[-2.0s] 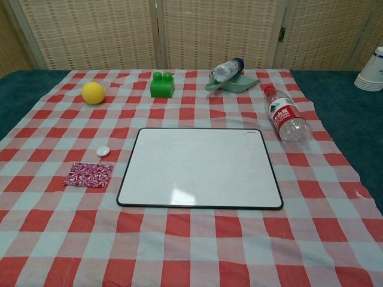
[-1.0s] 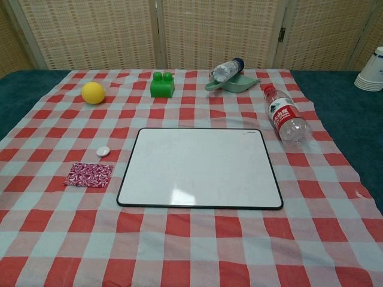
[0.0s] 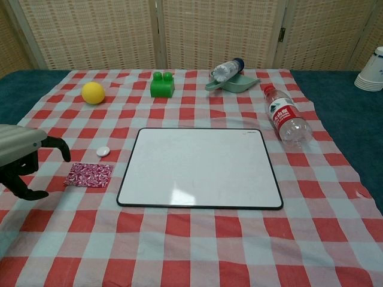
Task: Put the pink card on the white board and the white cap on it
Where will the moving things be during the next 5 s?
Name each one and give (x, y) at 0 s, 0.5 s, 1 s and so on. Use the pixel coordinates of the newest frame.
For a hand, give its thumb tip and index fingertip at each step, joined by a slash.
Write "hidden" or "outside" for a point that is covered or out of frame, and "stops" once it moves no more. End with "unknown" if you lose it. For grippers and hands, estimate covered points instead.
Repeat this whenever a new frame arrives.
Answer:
pink patterned card: (89, 175) (89, 175) (89, 175) (89, 175) (89, 175) (88, 176) (95, 168) (144, 151) (185, 150) (194, 152) (194, 152)
robot hand: (47, 194)/(68, 160) (71, 190)/(89, 156) (80, 187)/(96, 154) (81, 192)/(98, 160) (84, 191)/(100, 160) (84, 190)/(97, 164) (89, 180)/(102, 156) (140, 163)/(150, 140) (183, 162)/(189, 140) (191, 159)/(197, 133) (161, 149)/(170, 120)

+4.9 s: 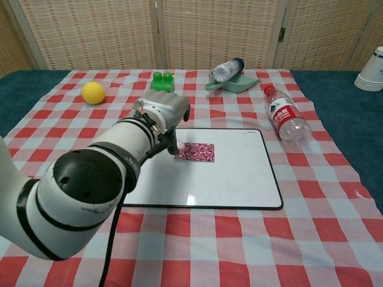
white round cap: hidden (103, 151) (103, 151) (103, 151) (103, 151) (103, 151) (103, 151) (104, 148) (136, 141) (182, 143) (197, 145)
robot hand: (177, 152)/(186, 120) (98, 139)/(108, 119) (92, 150)/(100, 130) (97, 157)/(104, 139) (99, 158)/(106, 141) (102, 160)/(108, 144) (101, 158)/(107, 145) (102, 155)/(106, 142) (134, 148)/(138, 135) (179, 151)/(183, 137) (194, 153)/(198, 139)

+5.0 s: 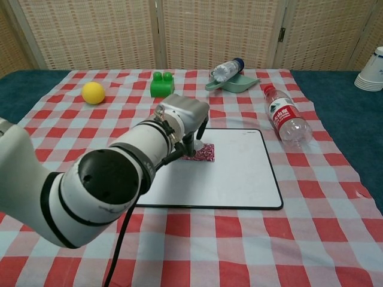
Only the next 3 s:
robot hand: (194, 153)/(198, 139) (194, 152)/(198, 138) (196, 155)/(199, 139) (189, 144)/(193, 124) (115, 124)/(122, 97) outside outside

